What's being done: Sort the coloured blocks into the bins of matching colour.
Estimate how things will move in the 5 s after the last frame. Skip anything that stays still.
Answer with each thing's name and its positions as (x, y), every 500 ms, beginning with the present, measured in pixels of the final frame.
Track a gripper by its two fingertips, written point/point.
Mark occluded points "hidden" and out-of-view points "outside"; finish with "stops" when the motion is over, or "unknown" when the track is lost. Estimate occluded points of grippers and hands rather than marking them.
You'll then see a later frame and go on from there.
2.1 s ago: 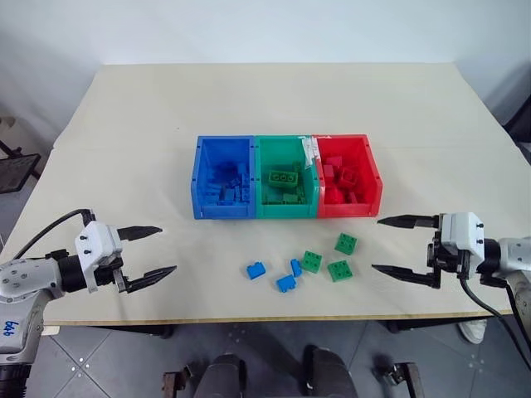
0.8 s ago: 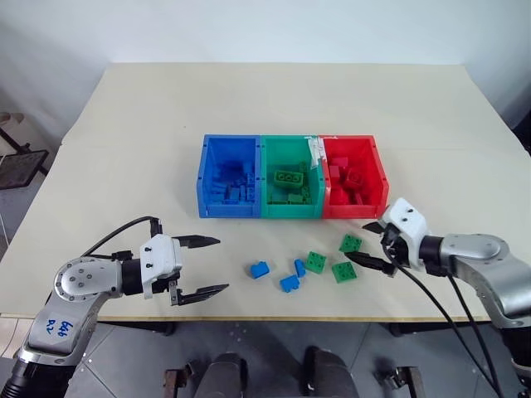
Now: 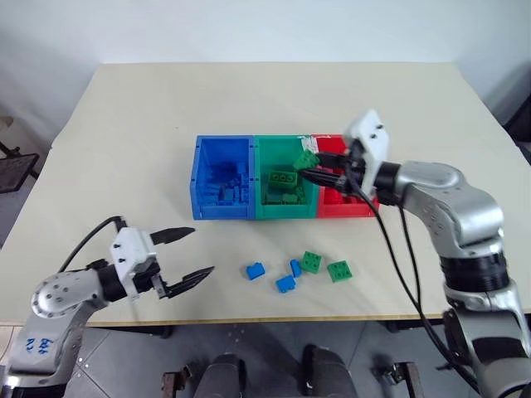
green square block: (306, 161) (281, 181) (277, 189) (278, 189) (279, 189) (276, 188) (272, 187) (273, 187) (274, 187) (275, 187) (267, 186)
green square block: (339, 271) (339, 271) (339, 271) (341, 271) (332, 254) (312, 224) (293, 193) (291, 187) (291, 187) (292, 187) (285, 188)
green square block: (311, 262) (311, 262) (311, 262) (312, 262) (314, 263) (313, 263) (311, 263) (313, 261) (313, 259) (313, 256) (299, 180)
left gripper: (195, 230)/(214, 267) (190, 221)/(211, 258) (233, 235)/(241, 278) (236, 239)/(243, 284) (230, 241)/(239, 285) (222, 234)/(235, 277) (215, 228)/(231, 269) (221, 228)/(236, 270) (225, 230)/(239, 272) (228, 232)/(242, 275) (209, 227)/(230, 266)
right gripper: (314, 155)/(297, 171) (316, 158)/(298, 186) (405, 237)/(397, 277) (359, 252)/(361, 287) (336, 248)/(339, 280) (337, 226)/(334, 262) (338, 204)/(329, 243) (348, 225)/(343, 260) (334, 235)/(329, 262) (320, 244)/(316, 264) (310, 170)/(300, 189)

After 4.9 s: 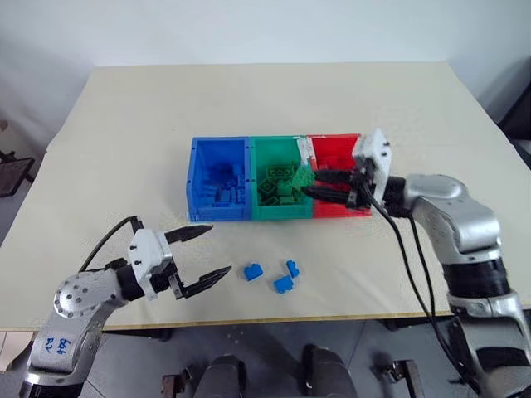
green square block: (303, 178) (282, 186) (280, 189) (287, 189) (287, 189) (286, 189) (285, 189) (287, 189) (284, 189) (281, 189) (288, 190)
narrow blue block: (293, 269) (294, 269) (293, 268) (298, 269) (299, 269) (293, 252) (286, 230) (240, 192) (221, 165) (217, 175) (224, 173)
left gripper: (212, 226)/(232, 266) (197, 229)/(219, 265) (175, 231)/(192, 265) (260, 242)/(258, 289) (304, 227)/(298, 266) (296, 222)/(291, 253) (286, 215)/(284, 234) (233, 187)/(238, 197) (206, 162)/(218, 175) (174, 186)/(194, 220) (202, 234)/(208, 274)
right gripper: (311, 173)/(301, 190) (308, 158)/(294, 187) (353, 227)/(348, 271) (377, 245)/(368, 290) (372, 255)/(360, 300) (370, 248)/(358, 292) (367, 236)/(354, 280) (363, 211)/(344, 253) (350, 206)/(334, 246) (349, 216)/(338, 257) (355, 235)/(350, 279)

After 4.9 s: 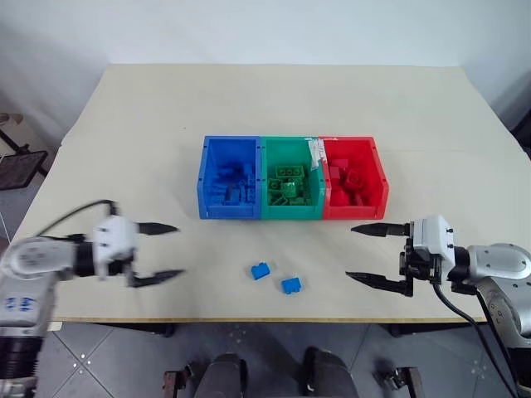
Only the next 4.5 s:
blue block: (291, 285) (291, 284) (297, 280) (281, 206) (243, 173) (231, 175) (227, 180) (230, 180) (234, 179) (235, 179)
blue block: (261, 270) (259, 270) hidden (257, 270) (259, 270) (258, 271) (256, 271) (262, 268) (268, 265) (267, 240)
left gripper: (179, 230)/(186, 270) (275, 249)/(279, 286) (293, 269)/(292, 285) (276, 205)/(282, 217) (237, 169)/(245, 181) (182, 193)/(197, 214) (141, 235)/(161, 267) (192, 243)/(206, 268) (243, 251)/(252, 269) (269, 233)/(274, 246)
right gripper: (350, 229)/(345, 272) (371, 255)/(366, 302) (374, 262)/(370, 309) (374, 233)/(359, 274) (364, 209)/(346, 249) (347, 216)/(336, 258) (334, 226)/(329, 269) (347, 234)/(340, 277) (360, 243)/(350, 286) (366, 244)/(353, 286)

